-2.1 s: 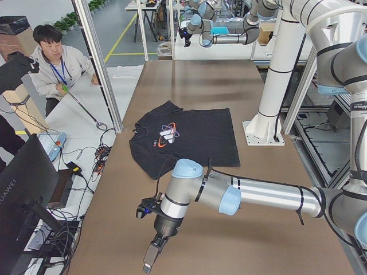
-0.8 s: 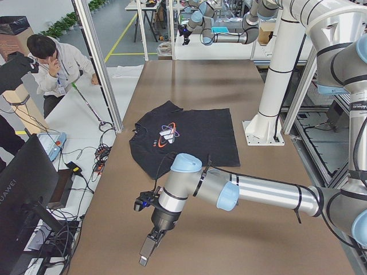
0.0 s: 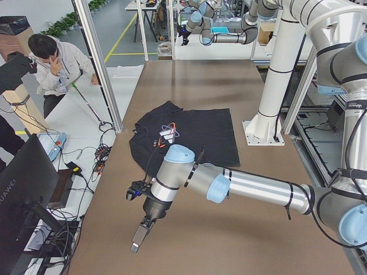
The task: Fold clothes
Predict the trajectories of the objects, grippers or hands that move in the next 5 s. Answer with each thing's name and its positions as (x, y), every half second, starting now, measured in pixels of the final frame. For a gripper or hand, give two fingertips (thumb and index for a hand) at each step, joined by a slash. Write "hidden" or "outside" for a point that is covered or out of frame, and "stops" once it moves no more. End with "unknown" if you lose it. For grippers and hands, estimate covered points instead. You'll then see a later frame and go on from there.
left gripper: (134, 252)/(135, 249) (134, 232)/(136, 229) (134, 213)/(136, 210) (135, 194)/(136, 190) (142, 187)/(143, 183) (148, 183)/(149, 179) (149, 181)/(151, 179) (151, 179)/(152, 178) (150, 168)/(151, 167) (149, 157)/(151, 156) (153, 146)/(155, 145)
right gripper: (182, 46)/(185, 45) (177, 61)/(179, 60) (171, 76)/(173, 75) (166, 91)/(167, 89) (167, 94)/(167, 92) stops
hand on the left: (57, 60)/(50, 56) (53, 56)/(46, 52) (48, 51)/(43, 48) (44, 47)/(39, 44) (44, 46)/(40, 43) (46, 47)/(43, 45) (50, 53)/(51, 53) (53, 58)/(57, 59) (43, 47)/(47, 46) (34, 36)/(37, 32) (31, 28)/(36, 24)
hand on the right: (92, 80)/(94, 84) (87, 80)/(88, 83) (83, 79)/(83, 83) (78, 79)/(77, 82) (77, 77)/(77, 80) (75, 73)/(74, 77) (65, 63)/(63, 67) (56, 54)/(53, 57) (51, 44)/(47, 44) (47, 33)/(40, 32) (45, 26)/(38, 24)

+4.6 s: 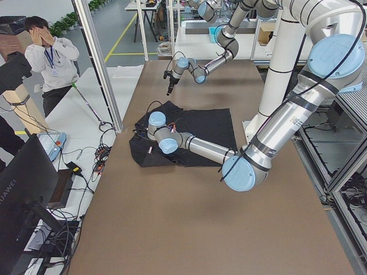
left gripper: (149, 154)/(151, 152) (155, 143)/(157, 142) (160, 133)/(162, 132) (162, 130)/(163, 129) (162, 130)/(163, 128) (162, 130)/(163, 128) (162, 130)/(163, 127) (158, 132)/(160, 129) (154, 134)/(156, 131) (153, 137)/(155, 133) (152, 139)/(154, 136)
right gripper: (167, 96)/(168, 94) (167, 96)/(168, 94) (167, 96)/(168, 94) (167, 96)/(168, 94) (168, 97)/(168, 96) (168, 99)/(169, 97) (169, 101)/(169, 99) (165, 101)/(166, 99) (162, 100)/(163, 99) (163, 106)/(164, 104) (166, 112)/(167, 110)
hand on the left: (31, 33)/(34, 28) (31, 27)/(36, 22) (31, 21)/(37, 17) outside outside outside outside outside outside outside outside
hand on the right: (45, 30)/(38, 28) (45, 25)/(38, 22) (45, 19)/(37, 16) outside outside outside outside outside outside outside outside

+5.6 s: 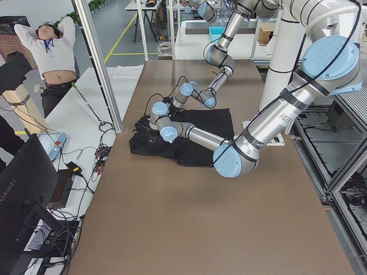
left gripper: (151, 142)/(153, 139) (164, 143)/(166, 140) (177, 145)/(178, 141) (191, 146)/(191, 143) (216, 150)/(216, 147) (237, 163)/(237, 159) (239, 165)/(238, 161) (240, 167)/(239, 164) stops
right gripper: (169, 119)/(170, 117) (177, 114)/(178, 112) (186, 109)/(187, 107) (194, 104)/(195, 102) (209, 104)/(211, 102) (225, 107)/(226, 105) (227, 108)/(228, 106) (229, 109)/(230, 106) stops
hand on the left: outside outside outside (33, 49)/(33, 42) (25, 48)/(24, 42) (34, 54)/(33, 44) (39, 57)/(39, 49) (44, 61)/(45, 54) (41, 61)/(42, 54) (35, 58)/(35, 52) (29, 56)/(28, 50)
hand on the right: outside outside outside (54, 52)/(49, 44) (57, 47)/(54, 41) (45, 57)/(40, 51) (48, 59)/(43, 53) (51, 61)/(45, 55) (54, 60)/(49, 54) (56, 56)/(52, 50) (58, 52)/(55, 46)

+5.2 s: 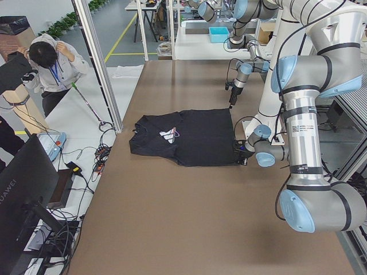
black printed T-shirt: (186, 137) (186, 137) (186, 137) (186, 137) (185, 136) (184, 135) (183, 133) (189, 129) (194, 130) (200, 133) (194, 133)
left gripper: (240, 165)/(240, 164) (240, 165)/(240, 164) (240, 165)/(240, 163) (240, 164)/(240, 163) (237, 157)/(237, 155) (234, 148)/(233, 147) (230, 140)/(230, 138) (240, 131)/(240, 129) (242, 130)/(242, 129) (243, 131)/(243, 129) (214, 133)/(215, 132)
right gripper: (230, 109)/(231, 108) (230, 110)/(230, 108) (229, 110)/(230, 109) (229, 111)/(229, 109) (226, 105)/(227, 103) (223, 98)/(224, 96) (221, 91)/(221, 90) (230, 89)/(231, 88) (234, 89)/(235, 87) (236, 88)/(237, 86) (215, 89)/(216, 87)
hand on the left: (26, 54)/(24, 49) (35, 60)/(32, 56) (43, 66)/(40, 62) (51, 71)/(47, 68) (52, 71)/(49, 67) (54, 71)/(50, 67) stops
hand on the right: (59, 50)/(57, 45) (60, 63)/(58, 62) (61, 76)/(60, 78) (63, 87)/(61, 93) stops

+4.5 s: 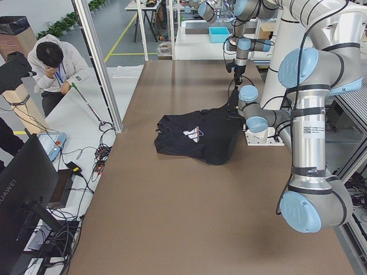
black printed T-shirt: (200, 133) (194, 133) (188, 133) (183, 135) (177, 137) (176, 139) stops
left gripper: (243, 131)/(243, 129) (213, 133)/(214, 132) (183, 135)/(184, 134) (165, 142)/(166, 141) (149, 150)/(150, 149) (149, 153)/(150, 149) (162, 161)/(163, 157) (179, 173)/(180, 169) (188, 173)/(189, 169) (194, 171)/(195, 168) (191, 171)/(192, 169)
right gripper: (236, 88)/(237, 86) (214, 89)/(215, 88) (192, 91)/(193, 89) (179, 95)/(180, 93) (167, 99)/(168, 97) (167, 101)/(168, 99) (170, 101)/(171, 99) (174, 100)/(174, 98) stops
hand on the left: (55, 69)/(52, 66) (53, 69)/(53, 68) (51, 69)/(54, 70) (56, 80)/(59, 82) (62, 93)/(65, 96) outside outside outside outside outside outside
hand on the right: (63, 87)/(62, 93) (63, 87)/(62, 93) (63, 87)/(62, 93) (63, 87)/(62, 93) (63, 87)/(62, 93) (56, 65)/(51, 66) (54, 59)/(50, 56) (55, 58)/(52, 53) (52, 59)/(48, 54) (49, 60)/(44, 56) (48, 59)/(42, 54)

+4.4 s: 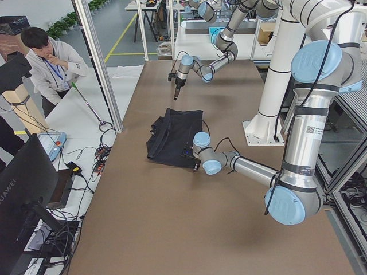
black printed T-shirt: (175, 139) (175, 139) (174, 139) (167, 140) (162, 141) stops
left gripper: (195, 171)/(196, 168) (191, 171)/(193, 168) (185, 170)/(186, 169) (156, 168)/(158, 167) (132, 166)/(133, 165) (125, 166)/(124, 163) (120, 166)/(117, 162) stops
right gripper: (174, 100)/(175, 98) (174, 100)/(175, 98) (174, 100)/(175, 98) (174, 100)/(175, 98) (174, 100)/(175, 99) (173, 101)/(174, 100) (171, 104)/(174, 103) (171, 113)/(177, 111) (173, 118)/(179, 116) (176, 119)/(179, 120) (181, 118)/(184, 119)
hand on the right: (49, 60)/(44, 57) (48, 59)/(42, 55) (47, 59)/(41, 52) (50, 56)/(47, 49) (53, 54)/(53, 46) (52, 54)/(53, 46) (52, 55)/(52, 47) (52, 55)/(49, 50) (53, 56)/(50, 51) (54, 57)/(53, 52) (53, 54)/(51, 48)

